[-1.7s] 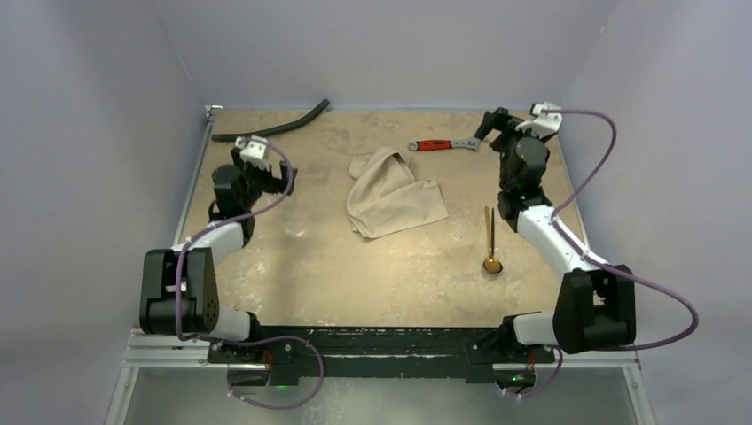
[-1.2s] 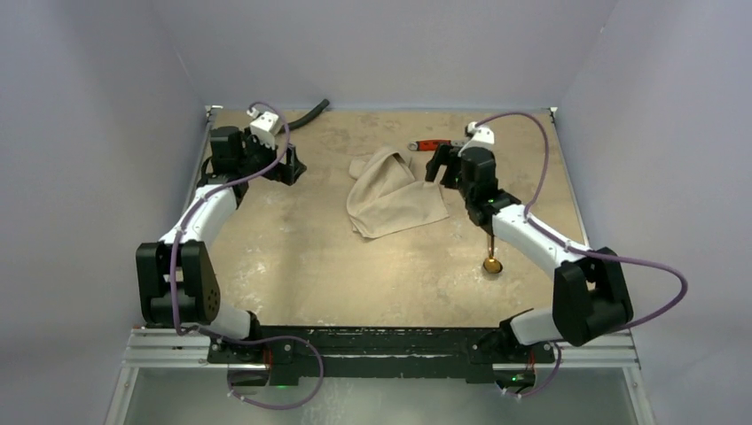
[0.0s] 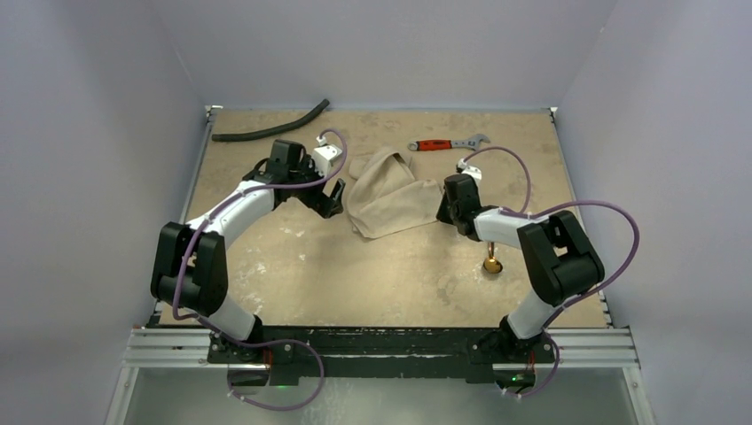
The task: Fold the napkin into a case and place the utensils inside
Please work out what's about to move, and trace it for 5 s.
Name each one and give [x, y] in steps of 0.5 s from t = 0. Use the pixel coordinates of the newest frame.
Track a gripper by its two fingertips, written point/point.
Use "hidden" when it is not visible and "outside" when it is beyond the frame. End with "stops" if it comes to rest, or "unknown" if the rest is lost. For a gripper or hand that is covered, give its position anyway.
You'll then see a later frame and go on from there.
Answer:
beige cloth napkin: [394, 195] [382, 190] [382, 188] [383, 184] [385, 180] [381, 181] [381, 158] [378, 147] [372, 147] [403, 181] [447, 228]
left gripper: [343, 182]/[337, 212] [342, 180]/[340, 211] [362, 177]/[353, 207] [366, 189]/[355, 217] [370, 200]/[357, 228] [352, 209]/[344, 222] [337, 163]/[333, 170] [315, 123]/[312, 130] [287, 97]/[283, 105] [306, 138]/[306, 151] [342, 203]/[345, 223]
right gripper: [438, 216]/[448, 221] [415, 177]/[419, 183] [390, 145]/[395, 151] [390, 139]/[394, 145] [389, 133]/[394, 140] [389, 131]/[394, 139] [406, 111]/[410, 118] [435, 95]/[439, 103] [469, 86]/[473, 94] [460, 106]/[465, 114] [437, 137]/[442, 143]

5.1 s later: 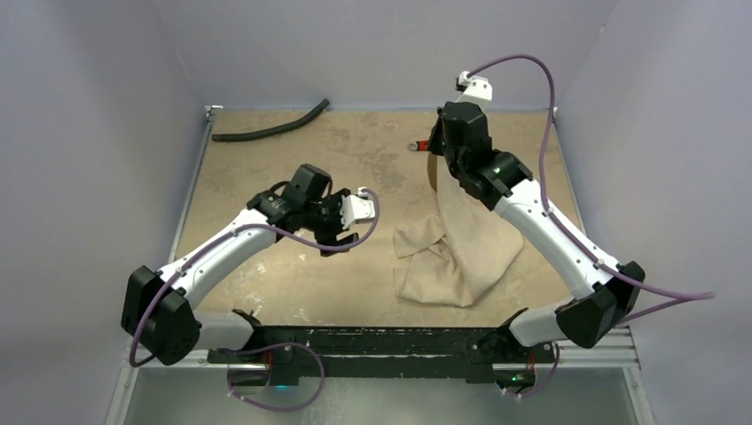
beige cloth napkin: [459, 241] [460, 233] [462, 232] [463, 231] [463, 231] [463, 231] [459, 228] [438, 207] [416, 186] [396, 181] [387, 207]
left gripper: [351, 221]/[356, 242] [395, 211]/[389, 264] [416, 217]/[405, 261] [429, 219]/[417, 250] [429, 222]/[424, 242] [425, 203]/[423, 247] [417, 199]/[416, 235] [366, 181]/[365, 206] [315, 162]/[313, 178] [271, 156]/[269, 164] [288, 164]/[284, 171]
right gripper: [431, 146]/[436, 151] [448, 134]/[452, 141] [460, 133]/[464, 140] [459, 138]/[464, 145] [459, 139]/[464, 146] [463, 135]/[467, 142] [466, 134]/[470, 141] [481, 125]/[486, 133] [497, 117]/[502, 124] [503, 120]/[507, 128] [476, 135]/[481, 142]

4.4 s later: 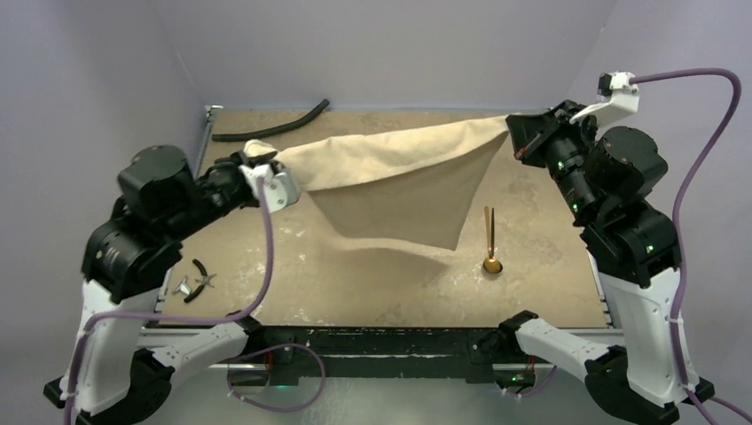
beige cloth napkin: [397, 177] [388, 204] [379, 230] [374, 236] [373, 234] [372, 235] [372, 235] [373, 236] stops
left gripper: [269, 155]/[267, 163] [286, 163]/[282, 170] [302, 171]/[298, 177] [320, 161]/[310, 172] [330, 173]/[313, 189] [333, 179]/[313, 196] [320, 175]/[306, 187] [319, 158]/[305, 169] [319, 165]/[310, 180] [321, 178]/[318, 196] [318, 175]/[313, 183]
right gripper: [506, 117]/[511, 126] [480, 133]/[485, 140] [454, 148]/[459, 154] [441, 147]/[447, 152] [434, 146]/[444, 154] [384, 196]/[396, 205] [367, 236]/[377, 244] [371, 246]/[381, 255] [376, 250]/[385, 259] [377, 252]/[387, 261] [383, 256]/[392, 264]

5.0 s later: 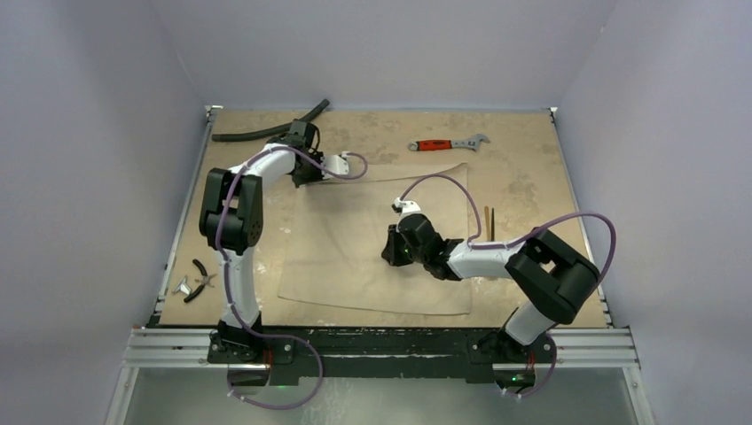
beige cloth napkin: [377, 241] [377, 241] [377, 241] [376, 240] [374, 238] [373, 236] [371, 232] stops
left gripper: [317, 175]/[313, 182] [330, 170]/[315, 183] [329, 184]/[314, 203] [324, 222]/[312, 238] [324, 234]/[316, 249] [325, 239]/[319, 253] [324, 245]/[317, 259] [321, 229]/[315, 252] [313, 232]/[304, 269] [306, 267]/[294, 300] [298, 263]/[291, 278]
right gripper: [383, 256]/[392, 264] [384, 254]/[393, 262] [368, 204]/[378, 213] [339, 189]/[349, 196] [324, 189]/[333, 196] [319, 175]/[327, 182] [324, 150]/[333, 160] [340, 145]/[354, 154] [384, 217]/[401, 221] [421, 281]/[439, 287] [428, 285]/[437, 292]

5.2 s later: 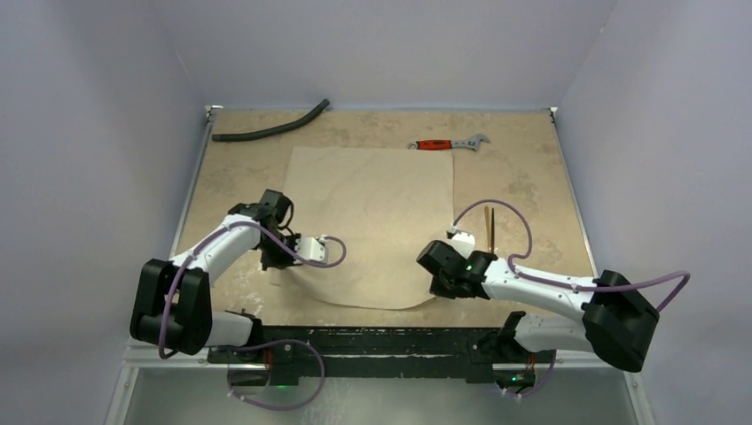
beige cloth napkin: [367, 227] [368, 211] [369, 195] [369, 187] stops
left gripper: [294, 259]/[290, 265] [296, 219]/[291, 225] [298, 178]/[293, 184] [305, 162]/[299, 168] [314, 153]/[302, 163] [321, 138]/[302, 155] [321, 136]/[303, 156] [335, 160]/[313, 181] [335, 161]/[310, 181] [321, 150]/[301, 167] [317, 146]/[300, 163]
right gripper: [430, 285]/[435, 292] [431, 242]/[436, 248] [431, 199]/[437, 204] [428, 171]/[434, 175] [425, 158]/[432, 162] [425, 145]/[434, 153] [431, 142]/[443, 154] [439, 150]/[447, 157] [439, 150]/[449, 157] [410, 178]/[420, 184] [392, 194]/[402, 200]

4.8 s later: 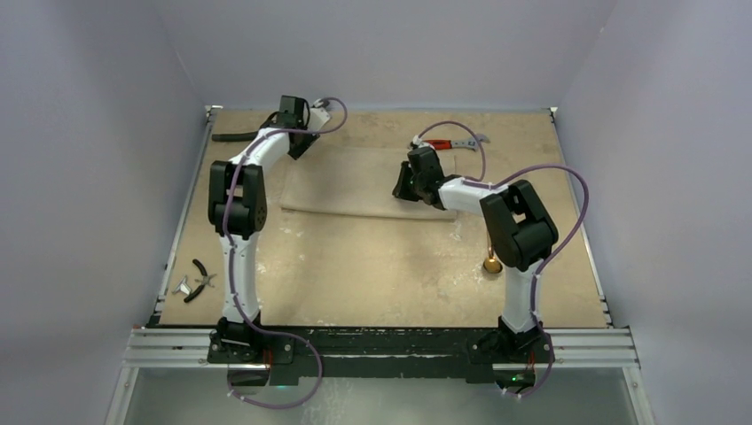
beige cloth napkin: [369, 183] [369, 183] [369, 183] [369, 183] [370, 184] [370, 186] [370, 186] [373, 187] [382, 196] [367, 198] [354, 201]
left gripper: [313, 144]/[296, 158] [322, 147]/[304, 168] [322, 161]/[302, 185] [315, 174]/[293, 198] [311, 180]/[288, 203] [309, 188]/[285, 212] [297, 180]/[279, 205] [298, 180]/[284, 206] [317, 198]/[305, 224] [301, 194]/[291, 222] [301, 194]/[293, 223]
right gripper: [394, 194]/[404, 200] [390, 194]/[400, 200] [403, 193]/[416, 200] [431, 201]/[446, 208] [441, 207]/[458, 217] [447, 206]/[466, 217] [447, 214]/[459, 222] [452, 217]/[459, 222] [448, 198]/[455, 204] [377, 197]/[384, 202] [330, 197]/[337, 202]

